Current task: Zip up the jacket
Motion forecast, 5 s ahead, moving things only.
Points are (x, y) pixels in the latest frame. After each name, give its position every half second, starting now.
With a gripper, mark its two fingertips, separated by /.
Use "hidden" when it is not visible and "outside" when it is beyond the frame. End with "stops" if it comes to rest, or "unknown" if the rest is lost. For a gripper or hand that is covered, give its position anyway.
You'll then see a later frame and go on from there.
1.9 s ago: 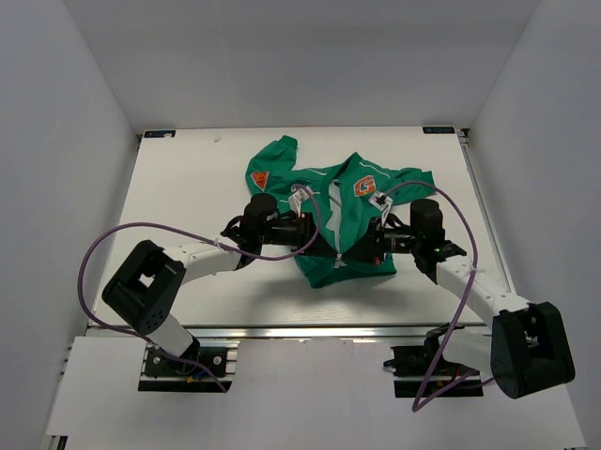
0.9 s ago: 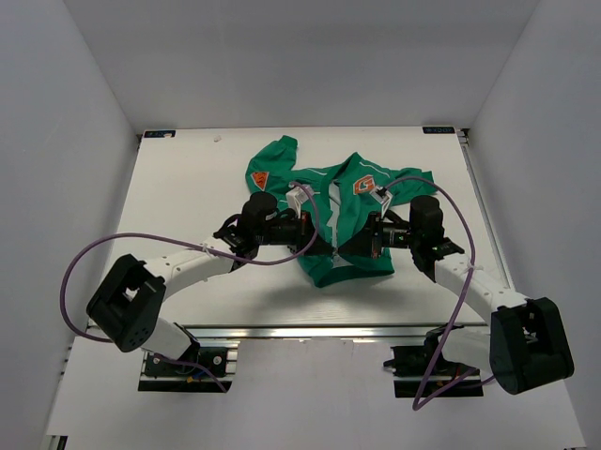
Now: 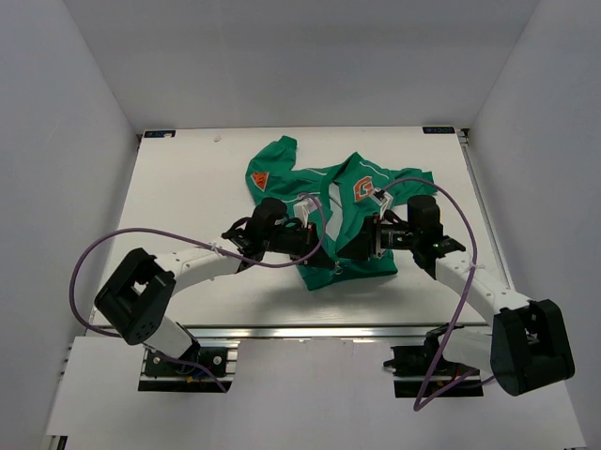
robot's left gripper: (334, 265)/(334, 265) (325, 269)/(325, 269) (325, 267)/(325, 267) (324, 268)/(324, 268) (324, 269)/(324, 269) (323, 269)/(323, 269) (323, 270)/(323, 270) (323, 270)/(323, 270) (323, 271)/(323, 271) (317, 267)/(326, 264) (283, 229)/(308, 233)
robot's right gripper: (337, 252)/(344, 248) (338, 255)/(357, 244) (322, 285)/(338, 258) (322, 281)/(335, 259) (324, 277)/(330, 266) (325, 270)/(325, 270) (326, 274)/(329, 268) (329, 276)/(331, 273) (330, 274)/(330, 274) (332, 265)/(332, 265) (336, 261)/(336, 261)

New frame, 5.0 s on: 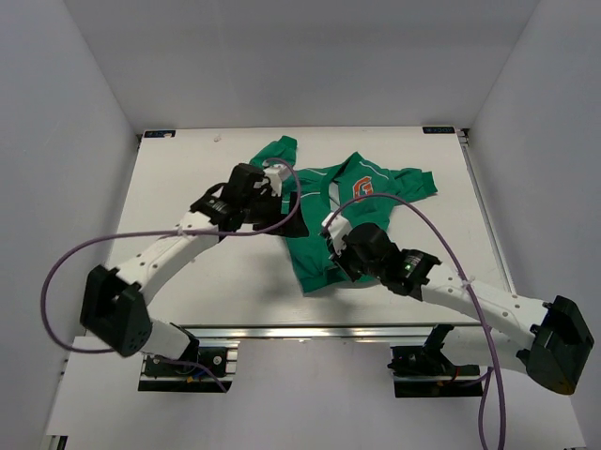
robot's left gripper: (283, 229)/(308, 233) (309, 223)/(324, 247) (315, 220)/(328, 249) (322, 223)/(332, 248) (322, 227)/(328, 242) (325, 236)/(325, 236) (325, 241)/(325, 241) (321, 245)/(321, 245) (321, 265)/(321, 265) (321, 266)/(321, 266) (313, 295)/(327, 315)
robot's right gripper: (336, 261)/(336, 261) (331, 238)/(331, 238) (333, 237)/(333, 237) (333, 233)/(333, 233) (333, 230)/(333, 230) (334, 232)/(334, 232) (334, 229)/(334, 229) (332, 211)/(332, 211) (338, 177)/(338, 177) (341, 154)/(341, 154) (349, 145)/(375, 141)

